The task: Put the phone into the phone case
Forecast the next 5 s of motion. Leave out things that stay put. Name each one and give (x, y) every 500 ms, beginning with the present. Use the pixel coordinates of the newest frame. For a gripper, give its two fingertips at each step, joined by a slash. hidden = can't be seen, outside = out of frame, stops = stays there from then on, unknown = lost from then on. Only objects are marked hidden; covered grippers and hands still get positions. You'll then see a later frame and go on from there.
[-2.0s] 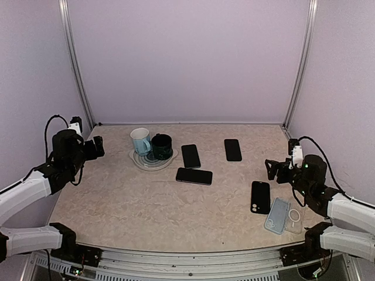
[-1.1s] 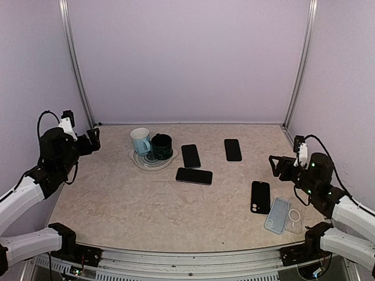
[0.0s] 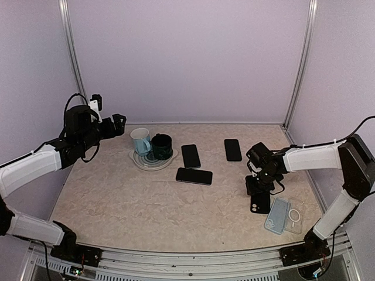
black phone case: (260, 197) (219, 203) (201, 233) (202, 235) (202, 235) (196, 230) (189, 221) (192, 219) (196, 216) (198, 211) (197, 209)
robot's left gripper: (104, 123)/(125, 118) (104, 122)/(125, 117) (103, 121)/(124, 117) (103, 121)/(124, 118) (104, 121)/(125, 118) (104, 121)/(125, 118) (104, 121)/(125, 119) (106, 123)/(128, 121) (119, 129)/(141, 129) (116, 128)/(139, 129) (116, 128)/(139, 128)
robot's right gripper: (248, 193)/(254, 192) (216, 199)/(216, 199) (197, 241)/(197, 241) (209, 240)/(207, 234) (220, 242)/(220, 242) (220, 226)/(220, 226) (197, 200)/(198, 199) (191, 217)/(202, 211) (198, 208)/(200, 207) (203, 201)/(204, 200) (191, 201)/(206, 196)

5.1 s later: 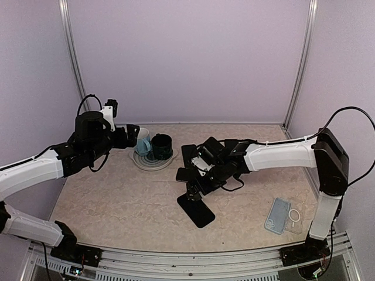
black phone: (194, 176) (194, 176) (194, 176) (195, 176) (196, 177) (197, 177) (216, 190) (230, 201) stops
robot's left gripper: (116, 128)/(138, 128) (115, 128)/(138, 129) (118, 131)/(140, 132) (118, 131)/(140, 132) (118, 131)/(140, 132) (118, 132)/(140, 133) (118, 132)/(140, 133) (119, 132)/(141, 133) (119, 132)/(141, 133) (119, 132)/(141, 133) (144, 147)/(164, 154)
robot's right gripper: (188, 195)/(207, 186) (188, 172)/(200, 158) (189, 182)/(199, 167) (194, 182)/(202, 171) (206, 191)/(216, 178) (192, 185)/(204, 170) (200, 190)/(209, 179) (225, 210)/(239, 197) (223, 209)/(238, 196) (222, 206)/(233, 196) (223, 202)/(236, 193)

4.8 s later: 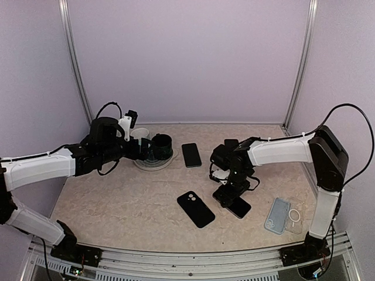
black phone case: (196, 209) (196, 209) (196, 209) (199, 208) (205, 207) (211, 206) stops
black phone: (231, 203) (230, 195) (229, 190) (225, 189) (217, 194) (211, 197) (210, 197) (210, 200) (217, 195) (240, 180) (245, 183)
robot's left gripper: (133, 139)/(154, 144) (166, 163)/(182, 171) (164, 187)/(175, 193) (171, 205)/(178, 211) (193, 205)/(199, 210) (173, 193)/(180, 198) (173, 194)/(180, 199) (173, 195)/(180, 199) (174, 193)/(183, 199) (191, 190)/(200, 196) (198, 195)/(199, 196)
robot's right gripper: (223, 205)/(235, 195) (222, 197)/(235, 188) (223, 190)/(237, 182) (217, 186)/(232, 179) (214, 181)/(231, 175) (201, 201)/(217, 193) (198, 197)/(214, 189) (201, 203)/(217, 194) (209, 191)/(225, 184) (233, 179)/(248, 173) (236, 182)/(252, 176)

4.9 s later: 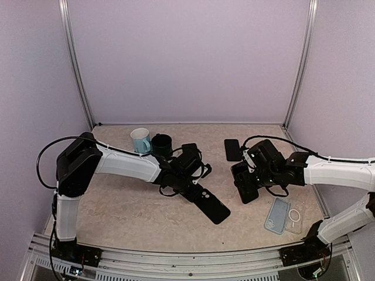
black phone case: (211, 206) (211, 204) (212, 208) (213, 212) stops
black phone: (245, 183) (244, 182) (243, 179) (238, 181) (227, 193) (216, 207) (215, 209) (214, 210) stops
robot's left gripper: (196, 194)/(200, 197) (197, 194)/(197, 194) (198, 195)/(198, 195) (199, 195)/(204, 200) (176, 177)/(187, 184) (169, 180)/(180, 186) stops
robot's right gripper: (236, 182)/(252, 176) (236, 181)/(251, 175) (235, 179)/(250, 173) (233, 180)/(249, 174) (207, 196)/(224, 189) (206, 207)/(224, 200) (206, 210)/(222, 202) (203, 208)/(220, 201) (204, 211)/(220, 204) (204, 212)/(220, 205) (205, 219)/(227, 209)

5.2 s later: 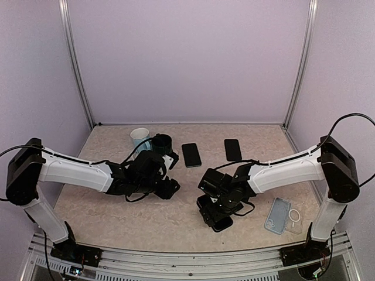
robot's left gripper: (168, 181)/(179, 187) (168, 180)/(180, 187) (174, 181)/(185, 187) (199, 191)/(202, 193) (203, 199)/(204, 200) (204, 202)/(205, 204) (202, 200)/(204, 202) (200, 193)/(203, 195) (206, 209)/(207, 209) (206, 211)/(206, 211) (196, 190)/(198, 191)
robot's right gripper: (205, 221)/(226, 211) (208, 219)/(224, 211) (207, 221)/(226, 210) (219, 203)/(229, 198) (219, 209)/(226, 207) (219, 211)/(226, 209) (222, 208)/(231, 205) (214, 197)/(219, 195) (213, 200)/(216, 199) (215, 198)/(215, 198) (214, 209)/(229, 204)

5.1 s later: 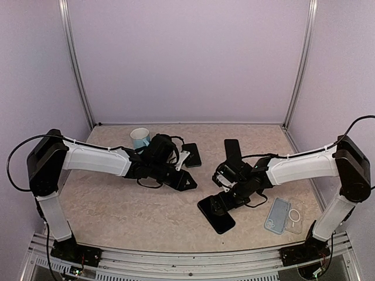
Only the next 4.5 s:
black phone case: (216, 214) (216, 214) (215, 215) (215, 214) (216, 207) (216, 202) (216, 201) (213, 202) (209, 202) (207, 202)
black phone: (216, 214) (216, 214) (215, 215) (215, 213) (216, 206) (216, 202) (216, 201) (213, 202) (209, 202) (207, 202)
robot's left gripper: (194, 186)/(196, 187) (190, 190)/(194, 191) (190, 189)/(194, 191) (191, 188)/(200, 190) (198, 195)/(206, 193) (206, 194)/(207, 194) (208, 194)/(209, 195) (202, 197)/(203, 199) stops
robot's right gripper: (212, 212)/(230, 205) (204, 223)/(225, 211) (208, 223)/(223, 212) (209, 222)/(223, 210) (208, 212)/(223, 201) (208, 209)/(222, 199) (212, 198)/(223, 180) (218, 200)/(217, 183) (211, 195)/(210, 193) (212, 201)/(212, 200)

